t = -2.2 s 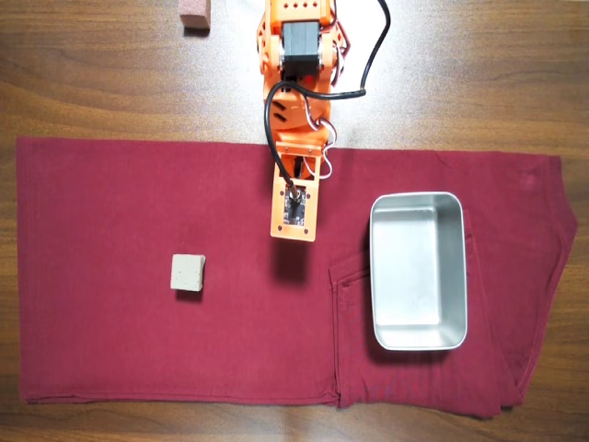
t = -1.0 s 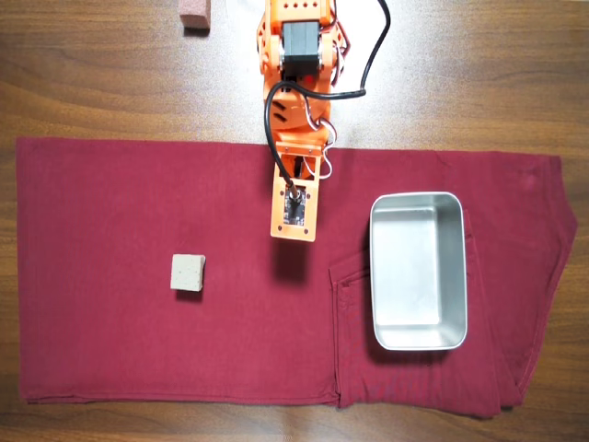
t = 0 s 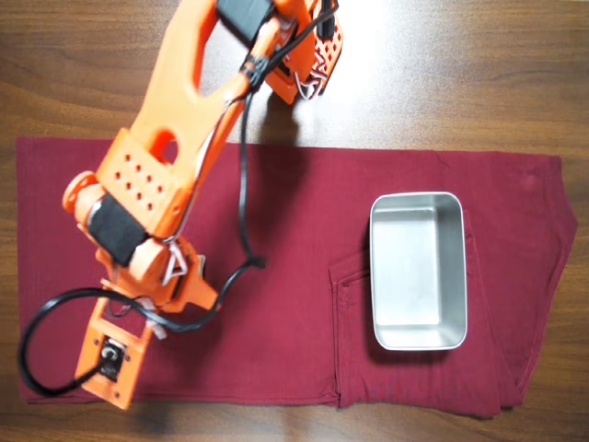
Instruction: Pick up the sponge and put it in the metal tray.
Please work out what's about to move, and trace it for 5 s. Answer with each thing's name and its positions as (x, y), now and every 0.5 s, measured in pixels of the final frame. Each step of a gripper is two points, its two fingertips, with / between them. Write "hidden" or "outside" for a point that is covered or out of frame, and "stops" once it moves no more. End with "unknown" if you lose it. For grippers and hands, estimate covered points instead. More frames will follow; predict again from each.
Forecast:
beige sponge cube: (188, 273) (188, 273) (188, 273) (188, 273) hidden hidden hidden (423, 268) stops
orange robot gripper: (158, 284)/(218, 308) (162, 279)/(218, 302) (166, 275)/(219, 296) (169, 271)/(219, 291) (218, 263)/(245, 268) (412, 244)/(440, 234) (414, 260)/(463, 241) (403, 266)/(453, 249) (356, 252)/(386, 245) (300, 234)/(310, 234) (294, 204)/(301, 204)

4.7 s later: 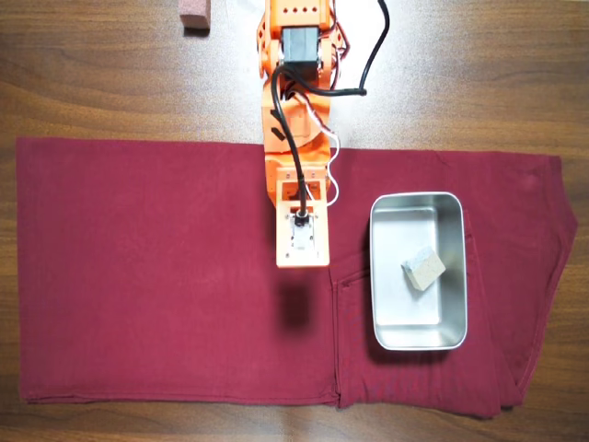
orange robot gripper: (295, 226)/(303, 226) (293, 189)/(299, 190) stops

